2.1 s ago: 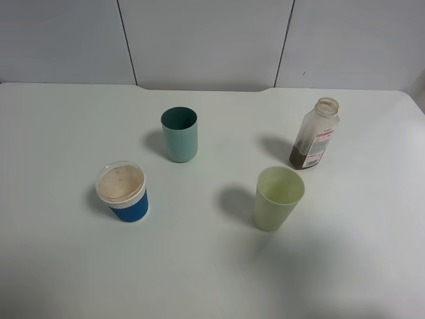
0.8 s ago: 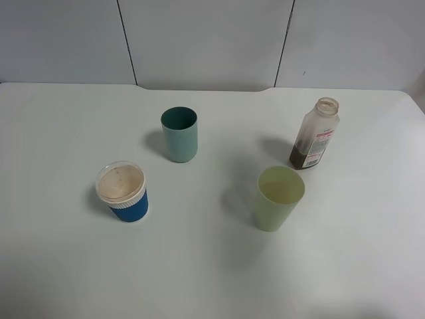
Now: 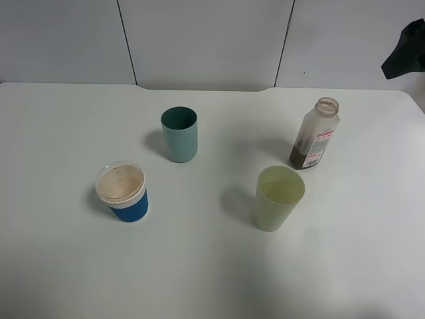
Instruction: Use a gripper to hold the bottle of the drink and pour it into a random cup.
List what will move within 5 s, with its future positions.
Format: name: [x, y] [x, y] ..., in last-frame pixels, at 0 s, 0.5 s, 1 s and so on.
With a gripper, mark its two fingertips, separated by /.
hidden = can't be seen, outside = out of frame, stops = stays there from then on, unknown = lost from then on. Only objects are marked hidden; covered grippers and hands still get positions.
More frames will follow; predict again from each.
clear plastic bottle of brown drink: [315, 134] [315, 134] [315, 134] [315, 134] [315, 134] [315, 134] [315, 134] [315, 134] [315, 134] [314, 134] [303, 128]
black robot gripper: [382, 68]/[383, 65] outside outside [341, 53]/[340, 43] [347, 58]/[347, 47] [367, 62]/[367, 49] [374, 75]/[374, 63] [348, 120]/[348, 110] [340, 136]/[364, 109] [332, 143]/[353, 117] [311, 143]/[326, 117]

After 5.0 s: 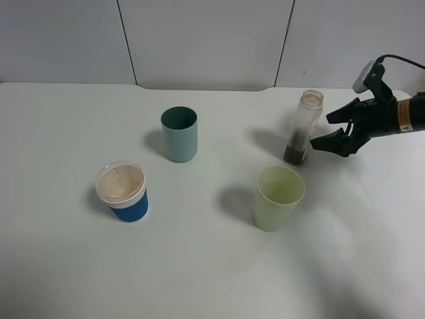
clear plastic bottle of brown drink: [303, 128] [293, 123] [291, 123] [290, 124] [288, 124] [281, 127] [276, 128] [272, 128] [265, 129] [262, 129] [257, 131]
black robot gripper: [311, 143]/[326, 117] [295, 140]/[310, 114] [283, 141]/[300, 115] [272, 142]/[290, 115] [266, 141]/[286, 114] [258, 142]/[280, 115] [255, 145]/[275, 117] [256, 146]/[273, 118] [254, 142]/[270, 119] [252, 142]/[266, 121] [247, 143]/[261, 123]

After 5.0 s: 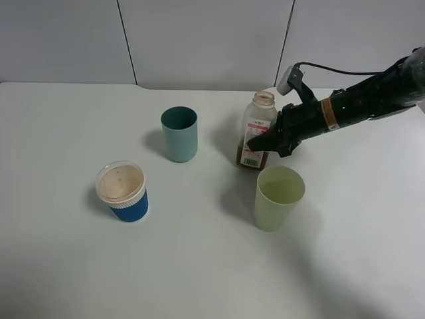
clear plastic bottle of brown drink: [257, 131] [267, 99] [275, 70] [278, 65] [274, 67] [265, 74] [259, 78] [253, 82] [246, 89] [243, 93] [243, 94]
black robot gripper: [247, 144]/[261, 123] [255, 113]/[269, 91] [263, 87]/[276, 65] [267, 82]/[278, 59] [263, 85]/[272, 61] [255, 91]/[261, 66] [250, 95]/[254, 69] [246, 97]/[244, 72] [243, 101]/[232, 76] [243, 104]/[228, 79] [242, 105]/[227, 81]

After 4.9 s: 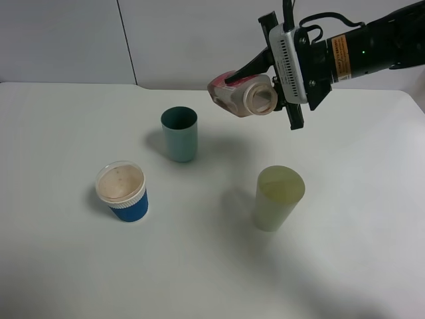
clear plastic bottle of brown drink: [241, 94] [246, 88] [244, 62] [245, 59] [246, 56] [217, 62] hidden hidden hidden hidden hidden
black robot gripper: [242, 105]/[224, 81] [244, 100]/[234, 76] [241, 76]/[243, 52] [242, 73]/[250, 51] [246, 70]/[254, 49] [219, 76]/[225, 53] [210, 79]/[212, 56] [211, 79]/[211, 56] [212, 77]/[209, 54] [210, 75]/[204, 52] [211, 75]/[202, 53]

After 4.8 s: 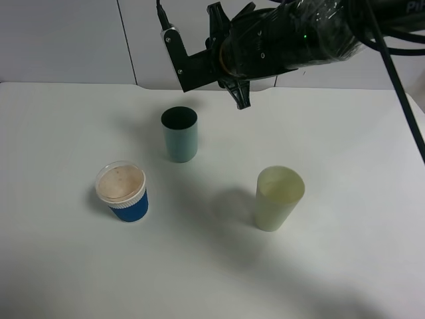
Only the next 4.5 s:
black robot gripper: [211, 75]/[203, 53] [211, 74]/[200, 53] [212, 73]/[200, 52] [212, 73]/[198, 52] [213, 72]/[198, 53] [213, 72]/[198, 53] [209, 66]/[193, 47] [210, 64]/[192, 47] [210, 64]/[191, 48] [210, 64]/[189, 50]

